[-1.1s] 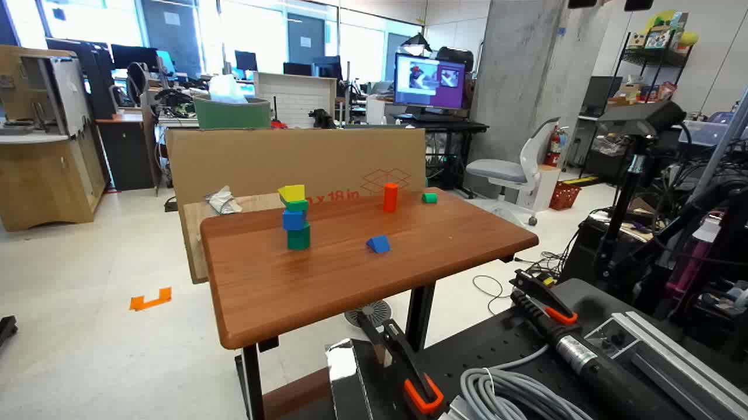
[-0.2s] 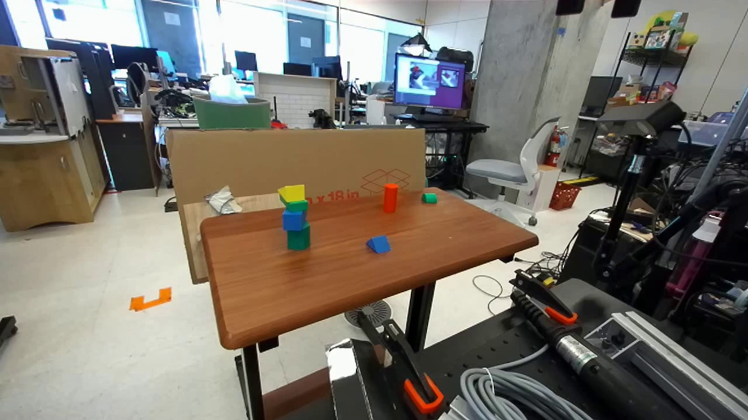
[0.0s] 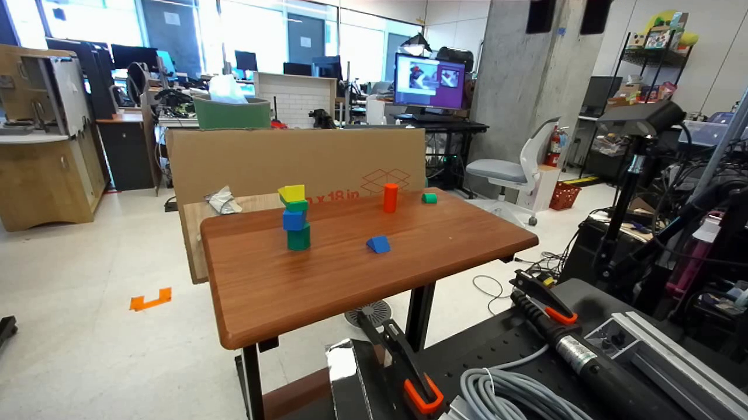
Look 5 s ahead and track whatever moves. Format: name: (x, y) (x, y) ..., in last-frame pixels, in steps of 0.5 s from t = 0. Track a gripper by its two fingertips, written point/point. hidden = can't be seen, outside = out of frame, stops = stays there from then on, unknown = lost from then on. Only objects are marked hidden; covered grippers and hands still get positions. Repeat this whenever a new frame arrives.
yellow wedge block: (292, 192) (292, 192) (292, 192) (292, 192) (292, 192) (292, 192) (293, 192) (293, 191) (299, 181) (318, 157) (372, 154)
gripper: (590, 33)/(541, 34) (455, 110)/(402, 113) (369, 146)/(313, 149) (331, 157)/(275, 162) (326, 167)/(273, 176) (322, 178)/(270, 187) (318, 189)/(277, 197) (302, 197)/(283, 202) (300, 187)/(281, 190) (312, 162)/(291, 164) (381, 163)/(363, 162)

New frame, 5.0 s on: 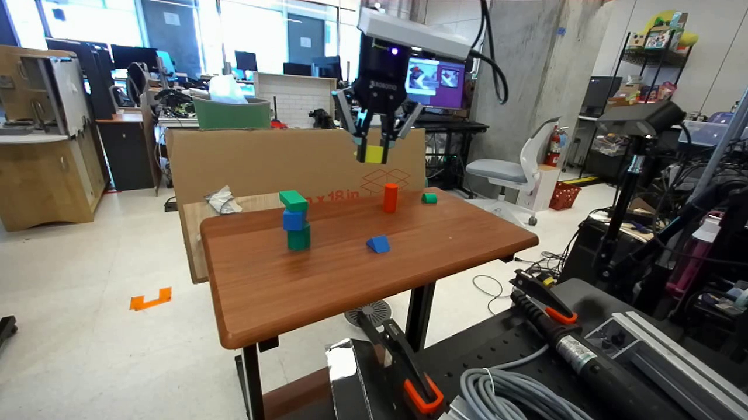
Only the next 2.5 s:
yellow wedge block: (372, 154) (422, 186) (438, 211) (436, 223) stops
gripper: (381, 163)/(363, 162) (441, 195)/(424, 195) (448, 219)/(432, 220) (446, 227)/(432, 229) (447, 226)/(418, 231) (441, 186)/(398, 192)

